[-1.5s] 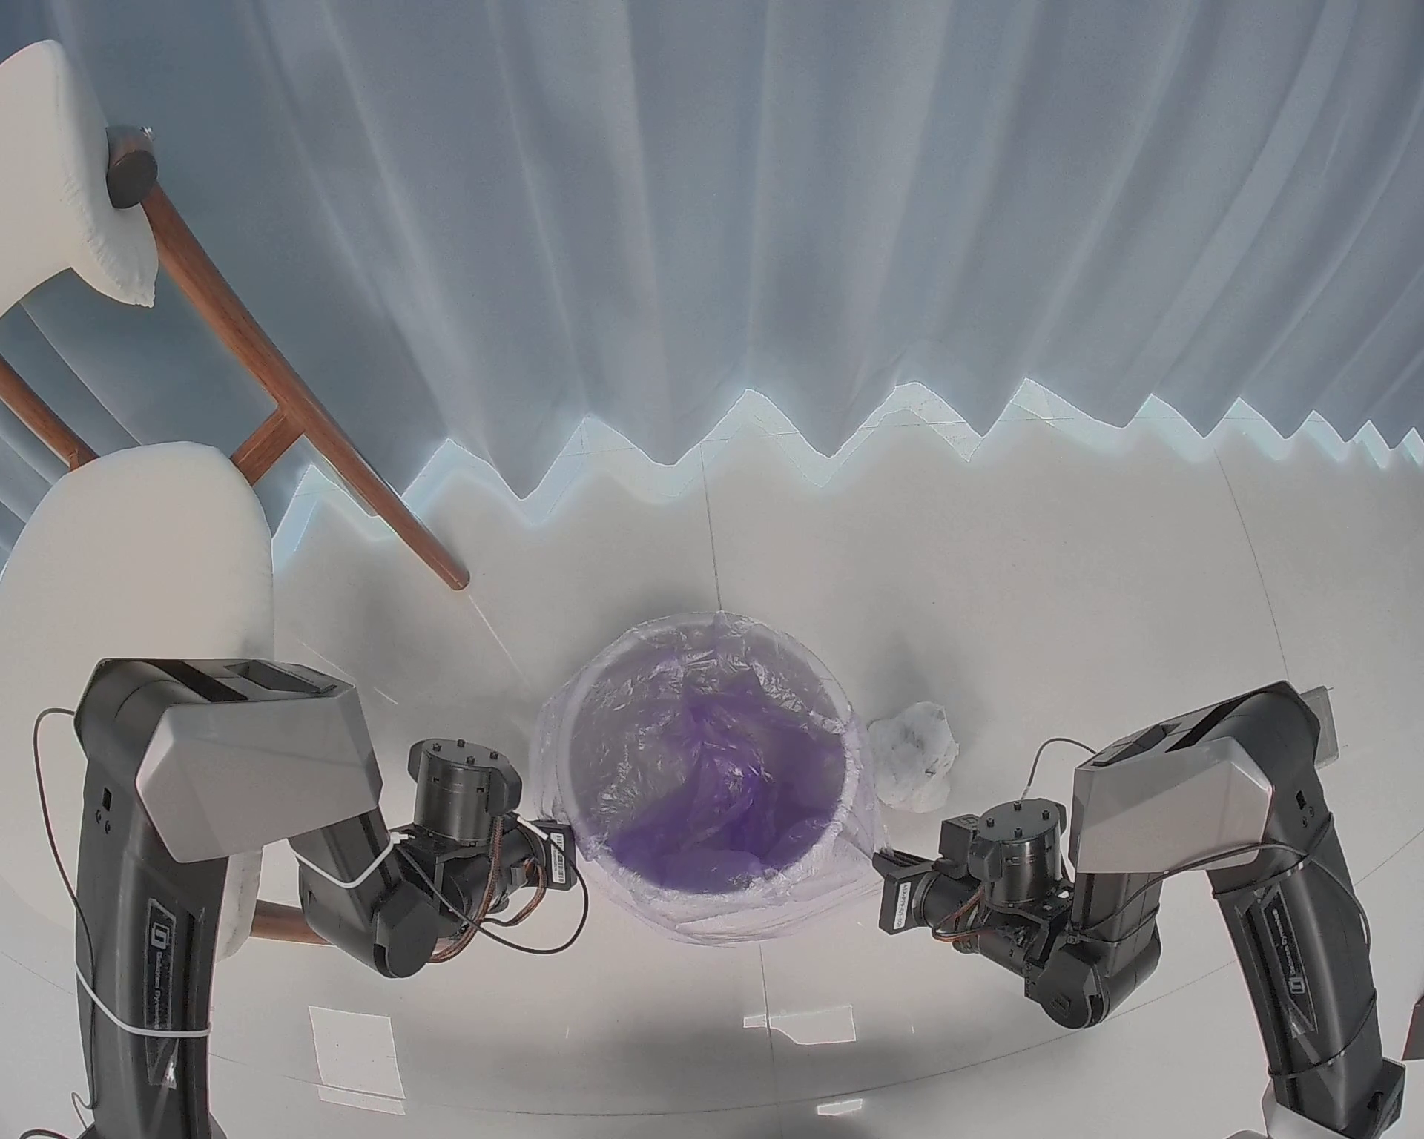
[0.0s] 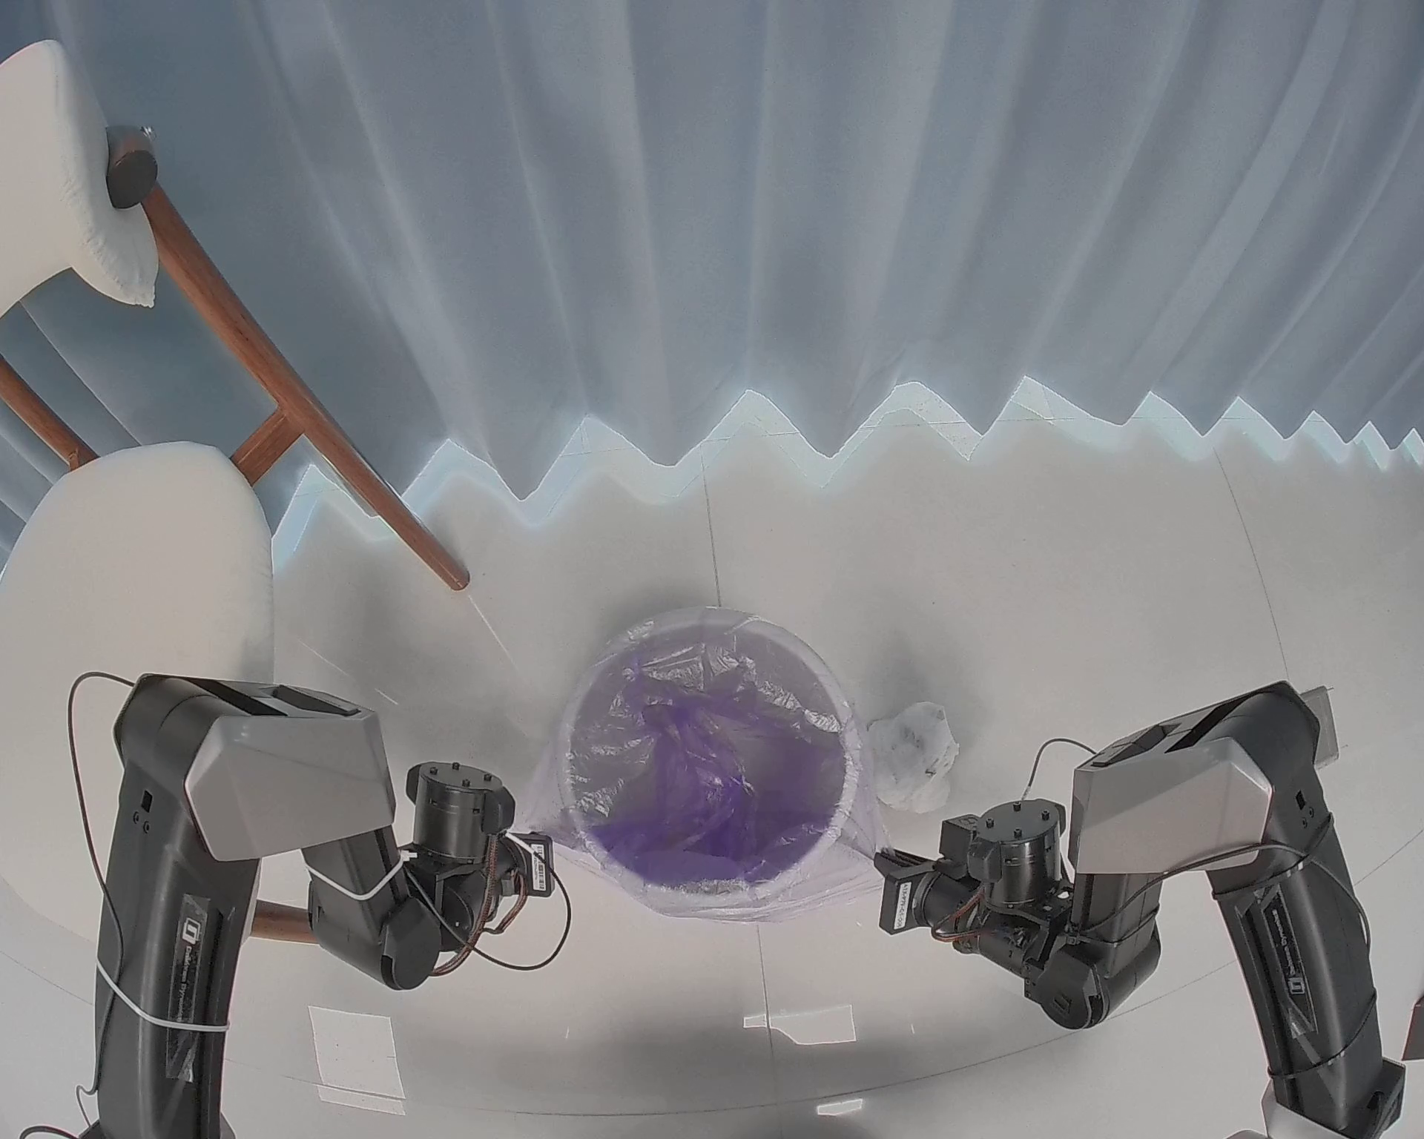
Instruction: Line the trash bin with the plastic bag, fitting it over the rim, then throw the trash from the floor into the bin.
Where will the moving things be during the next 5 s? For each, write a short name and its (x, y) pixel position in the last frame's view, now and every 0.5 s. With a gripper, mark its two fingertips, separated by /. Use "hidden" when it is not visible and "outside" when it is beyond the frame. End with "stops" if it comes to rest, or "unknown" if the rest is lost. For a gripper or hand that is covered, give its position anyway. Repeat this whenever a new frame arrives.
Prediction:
purple plastic bag: (705, 765) (705, 765) (705, 765) (705, 765) (701, 767) (692, 770) (682, 774) (639, 777) (571, 780) (554, 738) (556, 705)
robot's left gripper: (498, 832)/(534, 835) (434, 837)/(537, 854) (475, 861)/(597, 913) (431, 797)/(566, 864) (342, 725)/(477, 787) (289, 730)/(408, 767) (227, 707)/(332, 719) (214, 720)/(318, 727) (179, 715)/(276, 705) (176, 732)/(272, 718) (166, 732)/(261, 713)
robot's right gripper: (879, 865)/(884, 864) (879, 865)/(884, 863) (845, 871)/(912, 855) (858, 876)/(946, 850) (958, 823)/(1049, 795) (1133, 761)/(1205, 734) (1136, 762)/(1212, 734) (1091, 796)/(1172, 760) (977, 781)/(1067, 741) (851, 735)/(948, 706) (783, 648)/(880, 630)

